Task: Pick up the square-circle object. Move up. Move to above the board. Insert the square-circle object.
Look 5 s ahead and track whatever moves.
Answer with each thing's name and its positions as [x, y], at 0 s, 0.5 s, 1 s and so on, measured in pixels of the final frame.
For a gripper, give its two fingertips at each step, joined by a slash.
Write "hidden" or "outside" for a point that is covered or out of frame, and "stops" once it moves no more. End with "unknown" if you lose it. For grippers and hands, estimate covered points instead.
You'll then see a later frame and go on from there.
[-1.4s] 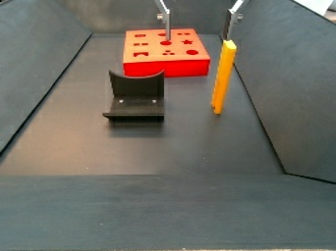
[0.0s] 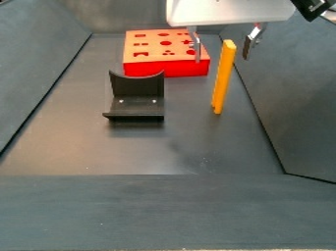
yellow square-circle peg: [223, 77] [221, 76] [224, 75] [230, 61] [235, 44] [238, 27] [232, 8] [216, 0] hidden hidden hidden
gripper: [200, 60]/[242, 58] [213, 59]/[231, 57] [216, 57]/[235, 56] [216, 50]/[235, 49] [223, 22]/[244, 22] outside outside outside outside outside outside

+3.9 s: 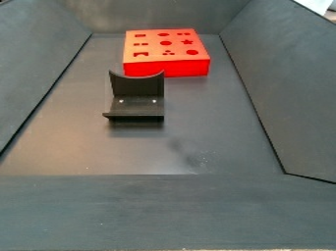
yellow square-circle peg: hidden hidden hidden [184, 0] [186, 0] [188, 0] [185, 1] [182, 5] [184, 6] [187, 12] [185, 19]
gripper: outside outside outside outside outside outside outside outside outside outside [185, 6]/[187, 10]

